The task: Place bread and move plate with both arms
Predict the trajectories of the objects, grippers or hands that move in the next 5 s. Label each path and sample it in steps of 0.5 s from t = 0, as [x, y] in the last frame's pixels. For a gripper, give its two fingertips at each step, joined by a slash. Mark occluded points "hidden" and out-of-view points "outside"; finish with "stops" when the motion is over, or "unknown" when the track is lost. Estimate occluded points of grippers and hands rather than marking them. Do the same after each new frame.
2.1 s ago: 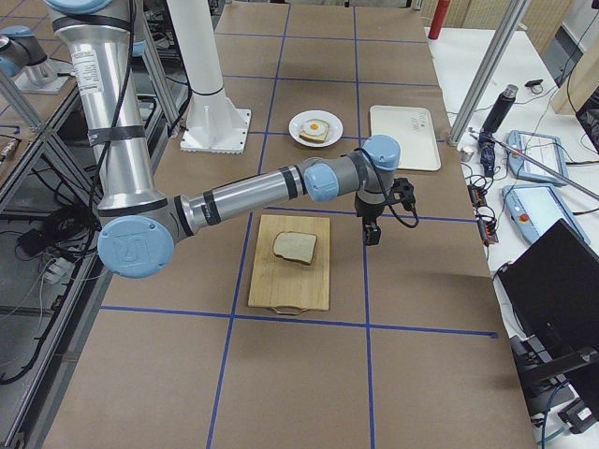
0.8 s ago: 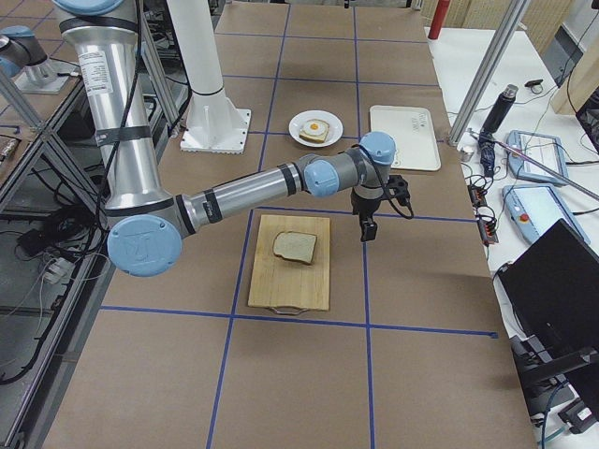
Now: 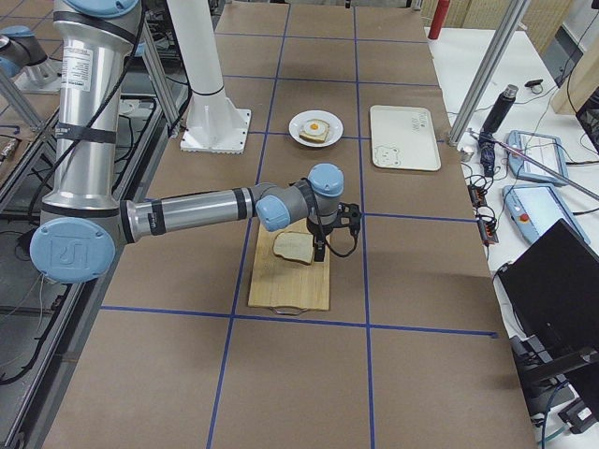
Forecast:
robot's right gripper: [318, 234]/[319, 259] [309, 238]/[308, 263] [302, 245]/[301, 269] [300, 251]/[298, 273] [299, 253]/[297, 270] [298, 251]/[297, 256] [302, 235]/[302, 235] [306, 240]/[306, 245] [308, 244]/[305, 262] [306, 244]/[303, 261] [303, 243]/[301, 259]

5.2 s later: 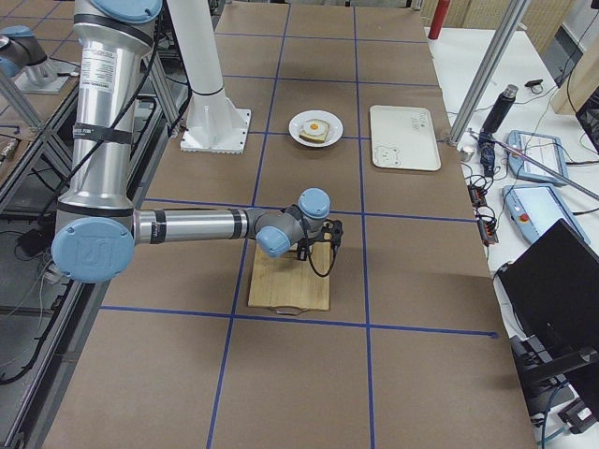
plain bread slice: [296, 238] [296, 236] [296, 235] [297, 234] hidden hidden hidden hidden hidden [316, 124] [316, 124]
robot's right gripper: [302, 245]/[301, 259] [302, 249]/[300, 260] [302, 251]/[302, 254] [303, 243]/[302, 245] [309, 227]/[309, 228] [325, 193]/[325, 193] [337, 151]/[337, 152] [327, 126]/[327, 126] [319, 123]/[319, 123] [318, 126]/[318, 127] [321, 128]/[321, 128]

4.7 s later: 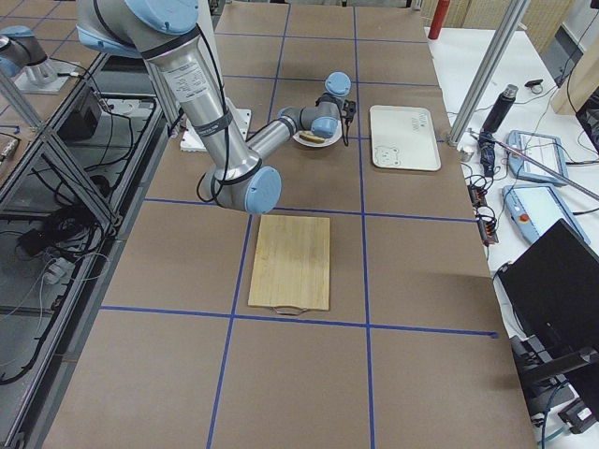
robot's left gripper: [346, 1]/[343, 9] [346, 1]/[343, 8] [346, 1]/[343, 8] [348, 7]/[347, 13] [341, 39]/[343, 43] [324, 80]/[327, 84] [320, 99]/[325, 99] [324, 103]/[329, 101] [318, 111]/[321, 108] [313, 115]/[315, 113] [310, 117]/[312, 116]
robot's right gripper: [319, 127]/[319, 127] [321, 128]/[321, 129] [321, 128]/[320, 132] [323, 128]/[318, 145] [338, 143]/[333, 164] [348, 176]/[346, 199] [346, 199]/[348, 223] [350, 204]/[351, 229] stops

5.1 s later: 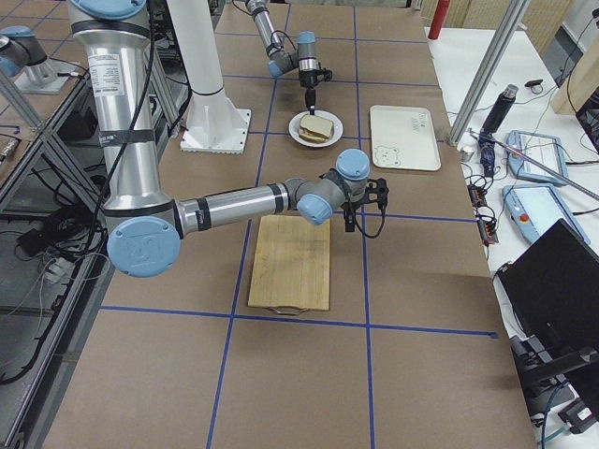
plain bread slice: [316, 124] [316, 124] [316, 125] [316, 126] [317, 125] [332, 123] [356, 121] [379, 119] [392, 121] [403, 124] [403, 125]
white round plate: [315, 128] [315, 128] [315, 129] [315, 129] [316, 128] [331, 126] [354, 124] [377, 122] [390, 125] [401, 129] [402, 130]
bread slice with fried egg: [314, 131] [314, 131] [314, 132] [314, 133] [315, 133] [331, 130] [355, 128] [379, 126] [391, 128] [402, 131] [402, 132]
robot's left gripper: [310, 118]/[312, 117] [310, 119]/[310, 118] [310, 118]/[310, 118] [309, 118]/[310, 118] [309, 115]/[309, 114] [314, 110]/[314, 109] [332, 102]/[332, 102] [358, 112]/[359, 111] [376, 117]/[376, 116] [381, 120]/[381, 120] [382, 121]/[383, 120]

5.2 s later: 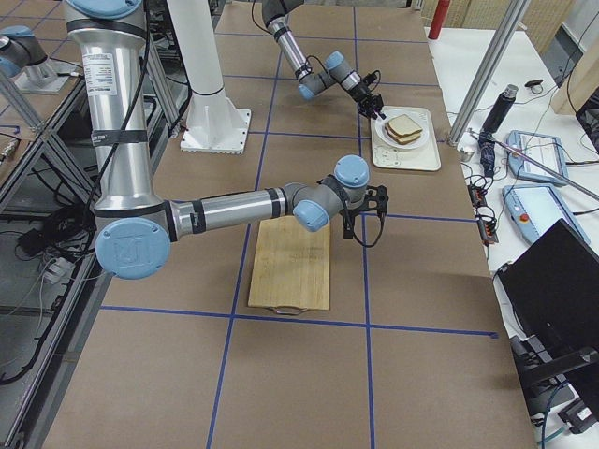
robot's left gripper: [380, 122]/[384, 119] [375, 119]/[384, 111] [361, 103]/[370, 94] [368, 80]/[373, 78] [373, 44]/[373, 52] [370, 12]/[366, 22] [353, 14]/[348, 20] [348, 10]/[344, 17] [347, 9]/[343, 15] stops
robot's right gripper: [348, 210]/[348, 235] [350, 210]/[349, 235] [354, 211]/[353, 237] [363, 215]/[362, 241] [369, 227]/[368, 253] [365, 237]/[365, 262] [359, 245]/[360, 271] [358, 254]/[357, 281] stops

